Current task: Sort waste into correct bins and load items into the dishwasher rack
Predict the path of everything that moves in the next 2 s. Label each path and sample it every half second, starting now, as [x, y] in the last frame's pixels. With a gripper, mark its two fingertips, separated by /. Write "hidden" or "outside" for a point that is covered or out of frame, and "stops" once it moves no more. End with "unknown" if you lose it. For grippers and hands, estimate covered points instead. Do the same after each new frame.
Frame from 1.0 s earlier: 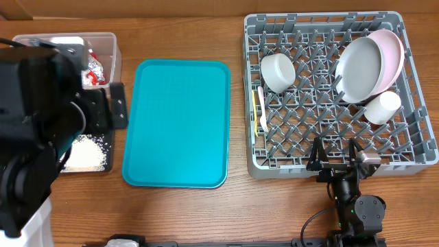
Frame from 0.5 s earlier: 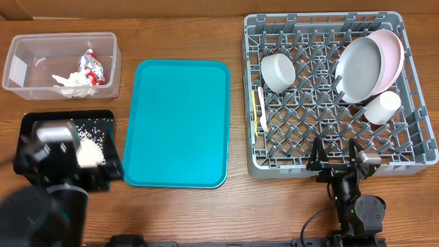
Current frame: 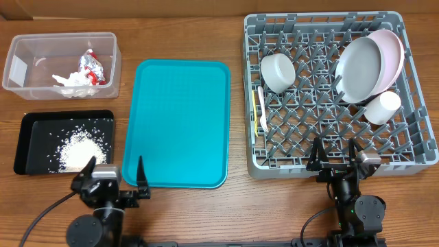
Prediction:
robot's left gripper: [97, 157]/[140, 156] [112, 145]/[150, 145] stops

